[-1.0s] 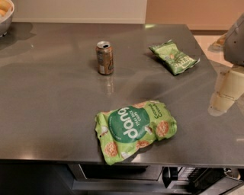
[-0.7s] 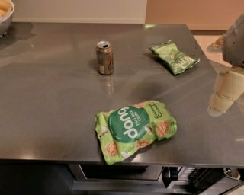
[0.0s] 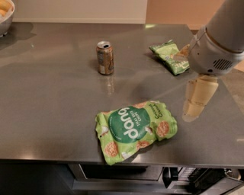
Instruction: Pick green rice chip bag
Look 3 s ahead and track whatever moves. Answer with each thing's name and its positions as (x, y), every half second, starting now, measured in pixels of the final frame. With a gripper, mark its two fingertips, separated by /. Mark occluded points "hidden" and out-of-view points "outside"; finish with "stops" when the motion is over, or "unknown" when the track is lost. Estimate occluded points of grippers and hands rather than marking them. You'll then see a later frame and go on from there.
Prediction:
green Dang rice chip bag: (134, 129) (134, 129) (134, 129) (134, 130) (134, 131) (136, 123) (139, 112)
robot gripper: (174, 58)/(187, 120) (155, 73)/(175, 133) (141, 85)/(166, 142) (132, 98)/(156, 146) (133, 114)/(147, 138) (137, 107)/(146, 127) (140, 96)/(150, 115)

